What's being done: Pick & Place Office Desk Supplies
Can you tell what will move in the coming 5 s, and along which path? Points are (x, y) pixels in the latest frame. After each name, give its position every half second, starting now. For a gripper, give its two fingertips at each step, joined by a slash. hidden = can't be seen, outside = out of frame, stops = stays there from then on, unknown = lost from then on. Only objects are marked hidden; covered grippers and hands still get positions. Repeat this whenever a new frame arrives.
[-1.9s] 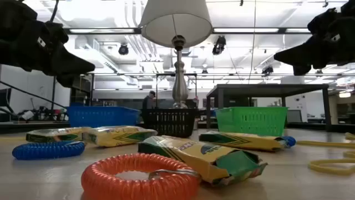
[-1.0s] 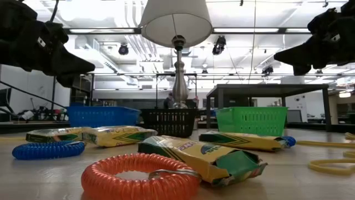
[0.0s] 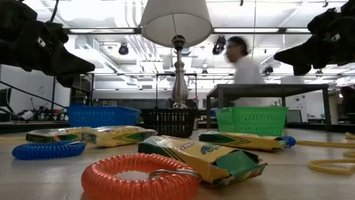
robot's left gripper: (94, 69)/(93, 68) (94, 69)/(93, 68) (94, 69)/(93, 68) (94, 69)/(93, 68) (94, 69)/(93, 68) (94, 69)/(93, 68) (94, 69)/(93, 68) (93, 69)/(93, 68) (97, 51)/(97, 49) (96, 34)/(95, 33) (105, 35)/(104, 34)
robot's right gripper: (275, 57)/(274, 58) (279, 32)/(278, 34) outside outside outside (242, 3)/(242, 4) (224, 6)/(224, 7) (212, 12)/(212, 12) stops

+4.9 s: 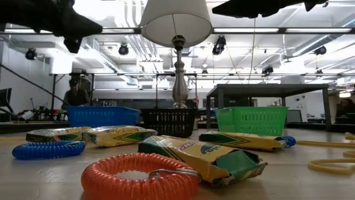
yellow rubber band: (13, 139) (13, 139) (13, 139) (13, 139) (13, 139) (13, 139) (13, 139) (13, 139) (15, 137) (23, 126) (31, 115)
robot's left gripper: (103, 31)/(103, 30) (96, 58)/(96, 57) (54, 84)/(56, 83) (38, 103)/(47, 99) (13, 114)/(15, 111) (5, 131)/(3, 131) outside (0, 140)/outside (2, 141)/(2, 141) (21, 117)/(21, 117) (51, 91)/(51, 91)

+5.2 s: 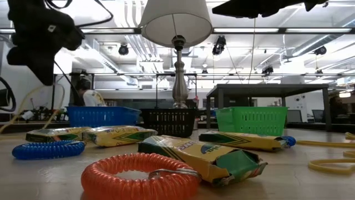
yellow rubber band: (34, 110) (67, 88) (107, 54) (107, 74) (104, 90) (102, 103) hidden hidden hidden hidden hidden
robot's left gripper: (50, 84)/(50, 84) (76, 55)/(76, 55) (105, 27)/(105, 27) (108, 46)/(108, 46) (107, 70)/(107, 70) (104, 87)/(104, 87) (106, 102)/(106, 102) (103, 118)/(104, 118) (102, 119)/(105, 118) (107, 113)/(114, 108) (115, 74)/(119, 67)

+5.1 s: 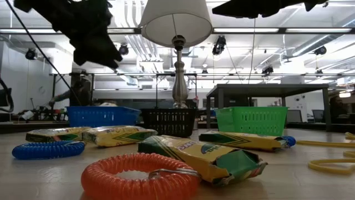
robot's left gripper: (117, 66)/(120, 59) (113, 63)/(116, 55) (116, 69)/(120, 60) (115, 62)/(119, 51) (98, 70)/(100, 58) (69, 78)/(65, 66) (15, 87)/(12, 74) outside outside outside outside

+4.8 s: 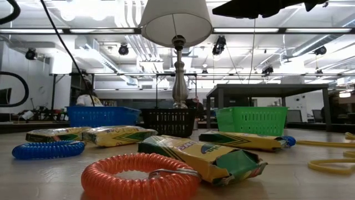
yellow rubber band: hidden hidden hidden hidden hidden (13, 67) (50, 64) (83, 47) (100, 55) (113, 78) (111, 96)
robot's left gripper: outside outside outside outside outside (15, 43)/(15, 43) (68, 13)/(68, 13) (90, 10)/(90, 10) (102, 19)/(102, 19) (116, 47)/(116, 47) (108, 79)/(108, 79)

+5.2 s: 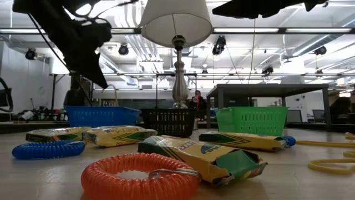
robot's left gripper: (106, 87)/(106, 87) (102, 109)/(102, 109) (104, 120)/(104, 120) (108, 118)/(109, 116) (105, 109)/(107, 105) (97, 77)/(94, 70) (115, 30)/(108, 22) (111, 3)/outside (109, 13)/(103, 5) (108, 15)/(102, 8) (108, 16)/(101, 8)
robot's right gripper: (212, 14)/(212, 14) (212, 14)/(212, 14) (212, 13)/(212, 14) (212, 13)/(212, 14) (212, 14)/(212, 14) (212, 14)/(212, 14) (212, 13)/(212, 14) (212, 12)/(211, 12) (213, 9)/(212, 11) outside outside

